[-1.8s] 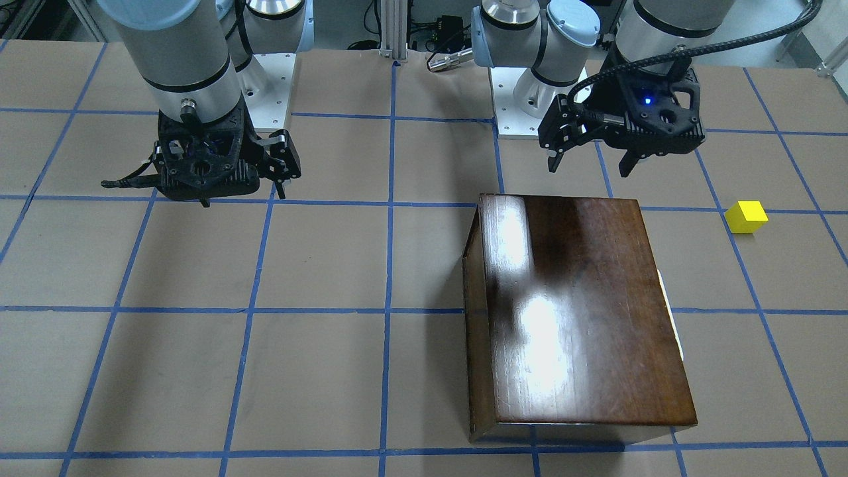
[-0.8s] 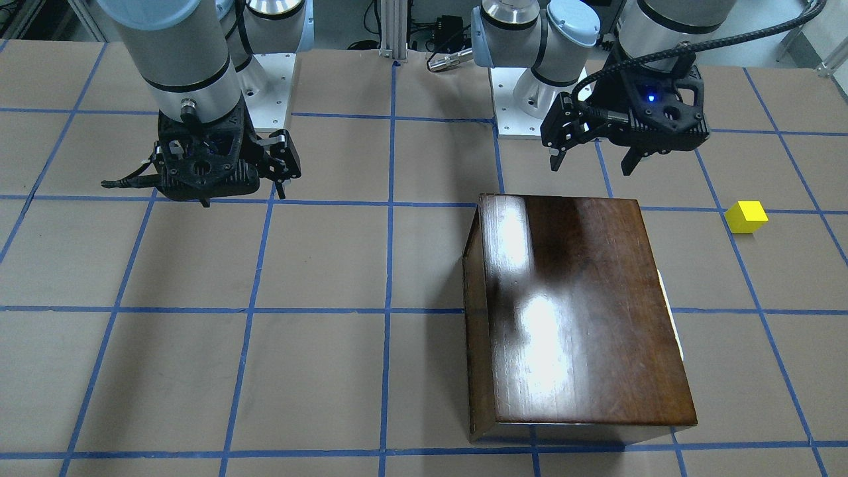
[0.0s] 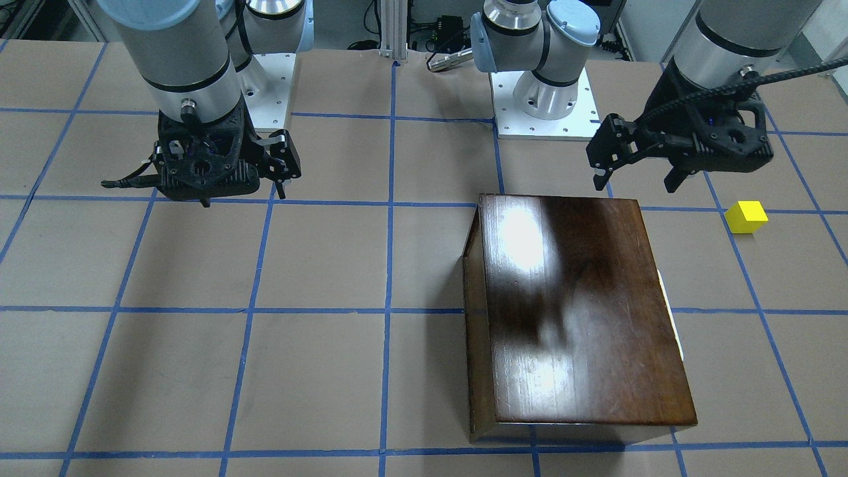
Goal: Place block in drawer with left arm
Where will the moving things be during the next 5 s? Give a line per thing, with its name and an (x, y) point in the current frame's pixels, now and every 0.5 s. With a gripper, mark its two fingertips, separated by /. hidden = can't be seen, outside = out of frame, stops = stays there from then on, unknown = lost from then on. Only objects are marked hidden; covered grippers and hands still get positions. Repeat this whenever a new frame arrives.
wooden drawer: (586, 317) (586, 317) (586, 317) (586, 317) (586, 317) (586, 317) (586, 317) (590, 316) (599, 316) (612, 316) (629, 316)
robot's left gripper: (662, 188)/(597, 186) (731, 212)/(670, 213) (751, 251)/(699, 253) (721, 285)/(676, 280) (696, 298)/(657, 293) (688, 306)/(650, 301) (682, 311)/(646, 307) (680, 315)/(644, 311) (690, 315)/(655, 311) (711, 308)/(678, 307) (731, 301)/(699, 298)

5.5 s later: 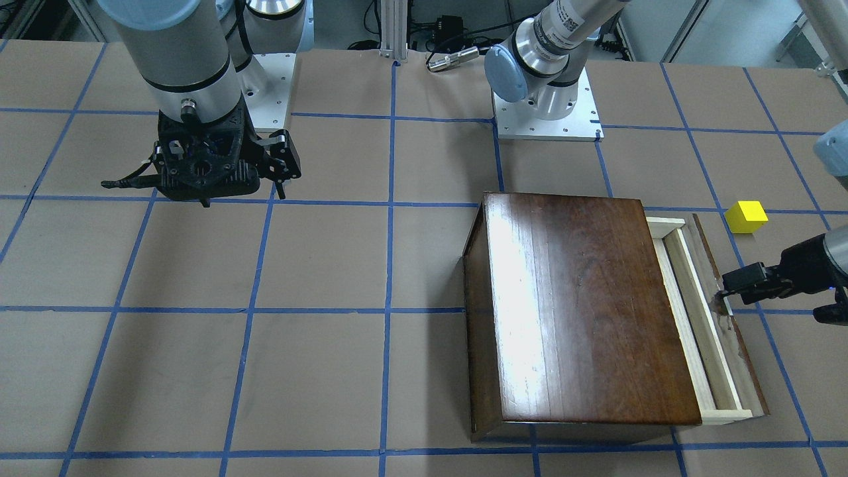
wooden drawer: (645, 317) (667, 317) stops
robot's left gripper: (742, 299)/(711, 295) (759, 293)/(729, 289) (772, 286)/(740, 282) (794, 257)/(758, 253) (812, 195)/(768, 189) (796, 161)/(746, 156) (730, 158)/(673, 158) (633, 176)/(572, 178) (606, 184)/(543, 183) (609, 182)/(545, 180) (658, 179)/(592, 171)

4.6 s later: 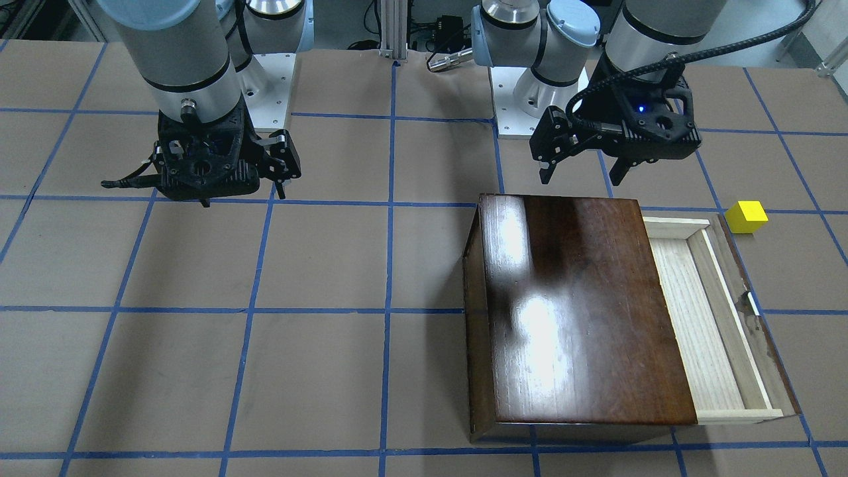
robot's left gripper: (614, 181)/(549, 177) (681, 177)/(615, 168) (769, 168)/(704, 155) (808, 169)/(750, 140) (815, 179)/(774, 141) (798, 208)/(775, 168) (777, 220)/(761, 181) (764, 226)/(750, 189) (756, 229)/(743, 193) (751, 230)/(738, 194) (745, 233)/(732, 198)

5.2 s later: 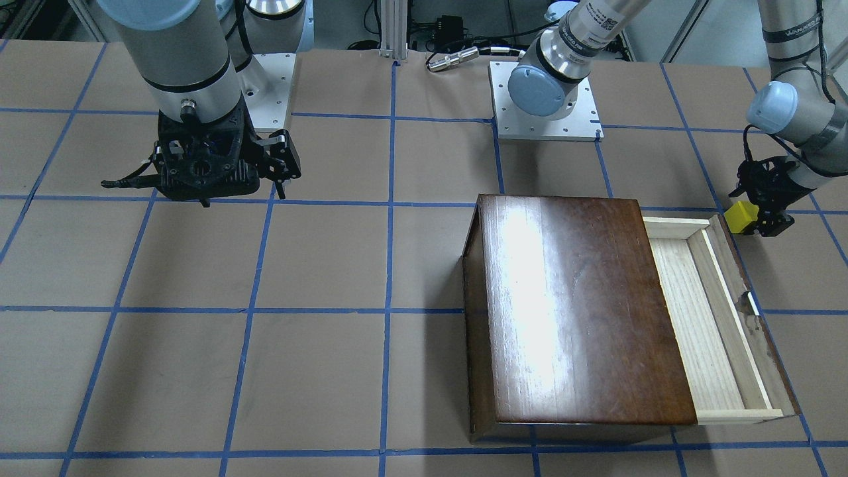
yellow block: (743, 217) (742, 216) (742, 215) (741, 213) (754, 215) (777, 215) (816, 220) (805, 240) (751, 272) (722, 285) (698, 294)
robot's left gripper: (743, 234)/(730, 199) (738, 233)/(728, 207) (738, 232)/(730, 210) (738, 232)/(730, 210) (740, 231)/(732, 210) (778, 233)/(765, 213) (837, 236)/(818, 213) (829, 265)/(809, 238) (755, 299)/(739, 269) (692, 313)/(683, 283) (673, 313)/(665, 284)

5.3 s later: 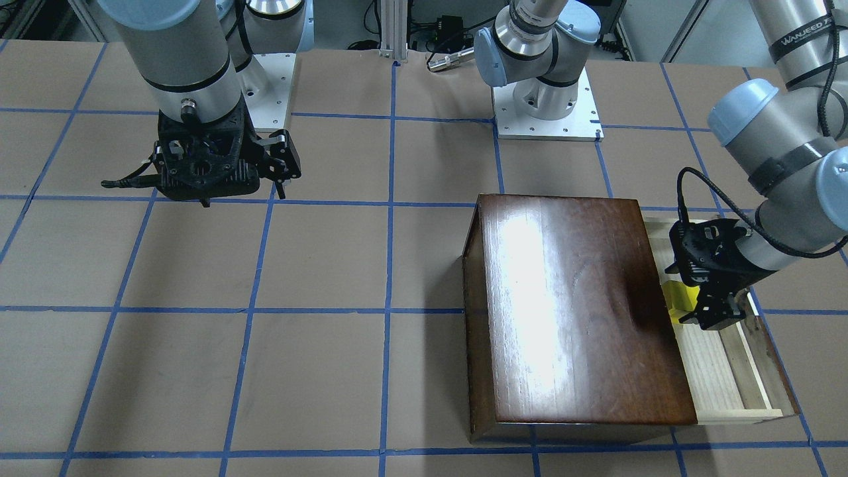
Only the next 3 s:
robot's left gripper: (683, 318)/(670, 274) (713, 282)/(685, 231) (732, 213)/(678, 172) (692, 195)/(626, 176) (606, 180)/(542, 175) (577, 174)/(515, 172) (581, 172)/(519, 171)

